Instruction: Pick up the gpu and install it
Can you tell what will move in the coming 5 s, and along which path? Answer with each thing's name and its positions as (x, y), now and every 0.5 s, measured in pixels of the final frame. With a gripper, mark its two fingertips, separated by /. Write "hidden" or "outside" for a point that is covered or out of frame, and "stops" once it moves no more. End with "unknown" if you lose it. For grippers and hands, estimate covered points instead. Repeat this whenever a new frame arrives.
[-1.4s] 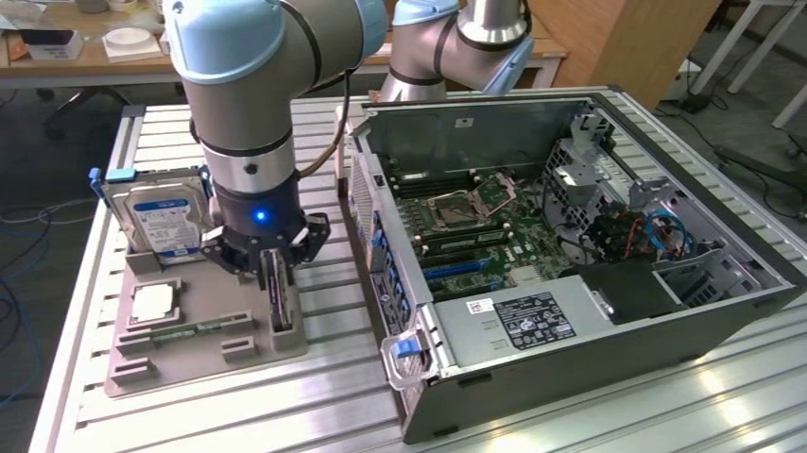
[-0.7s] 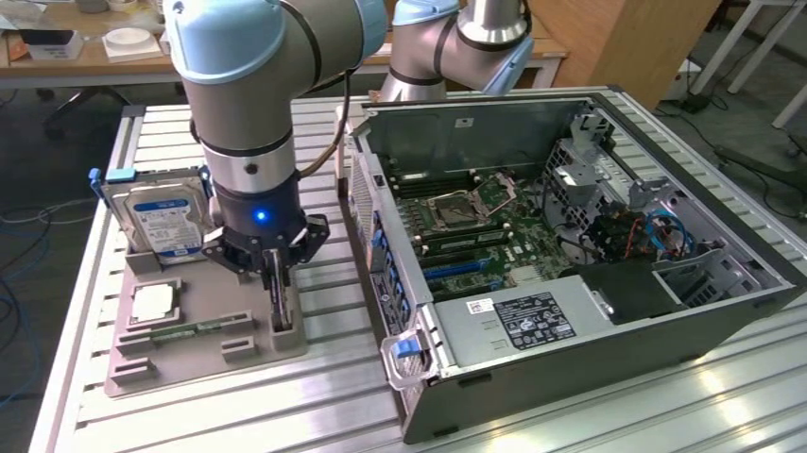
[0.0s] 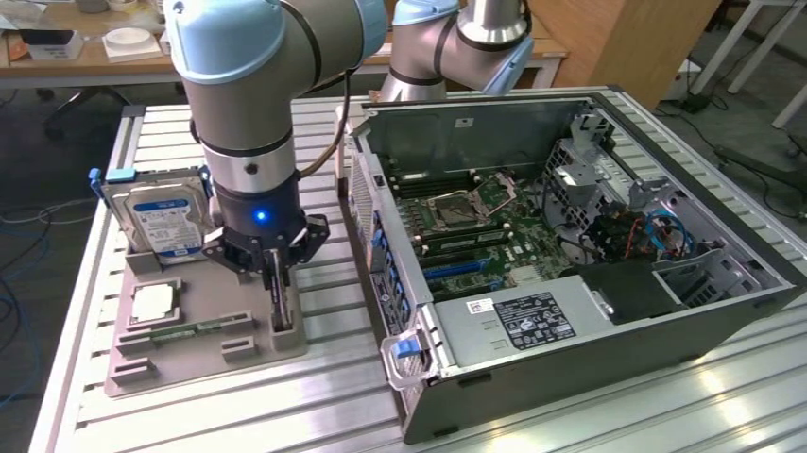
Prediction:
graphics card: (279, 288) (279, 288) (279, 288) (279, 287) (278, 285) (277, 281) (276, 278) (275, 274) (275, 269) (274, 265) (273, 260)
gripper: (286, 284)/(270, 287) (285, 284)/(271, 286) (285, 284)/(271, 286) (285, 284)/(271, 286) (284, 282)/(270, 284) (284, 278)/(270, 281) (283, 274)/(269, 276) (282, 270)/(268, 272) (281, 266)/(267, 268) (281, 262)/(266, 264) (280, 257)/(265, 259)

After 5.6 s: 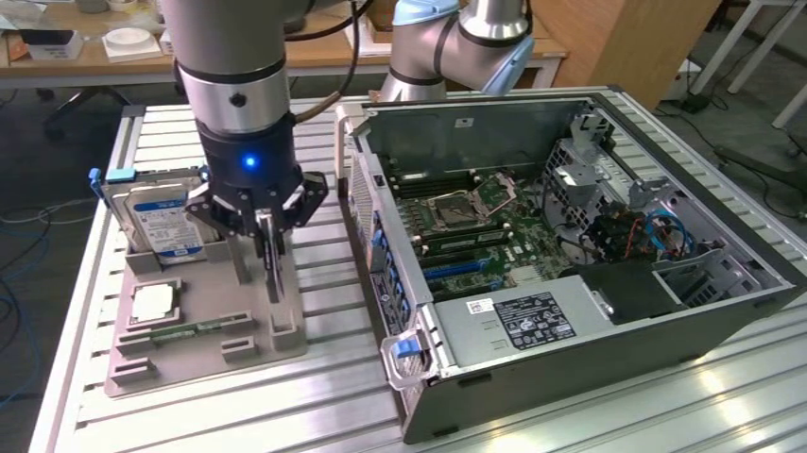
graphics card: (272, 255) (271, 251) (270, 247) (269, 243) (269, 239) (269, 238) (269, 236) (269, 234) stops
gripper: (279, 253)/(264, 255) (279, 249)/(263, 252) (278, 246)/(263, 248) (277, 242)/(262, 245) (276, 237)/(261, 239) (276, 237)/(261, 239) (276, 235)/(260, 238) (276, 233)/(260, 235) stops

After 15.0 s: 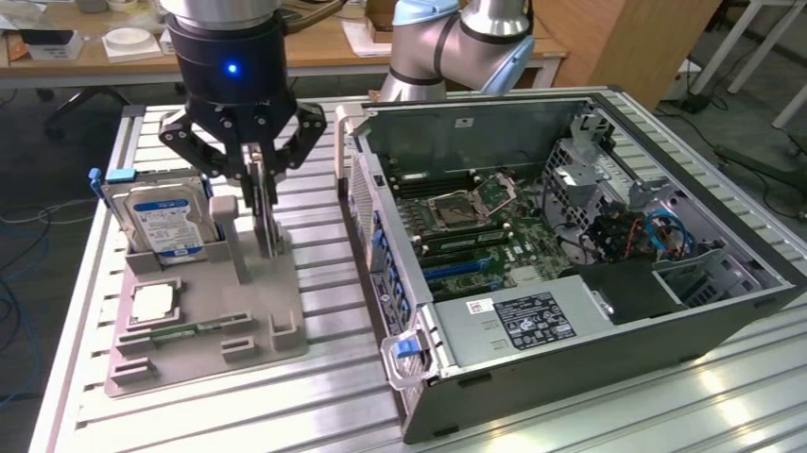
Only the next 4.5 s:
graphics card: (262, 201) (262, 198) (262, 194) (261, 190) (260, 186) (259, 182) (258, 179) (258, 177) stops
gripper: (271, 204)/(254, 206) (270, 200)/(253, 203) (270, 196)/(252, 199) (269, 193)/(251, 195) (269, 190)/(251, 192) (268, 187)/(250, 189) (268, 185)/(250, 187) (267, 183)/(249, 185) stops

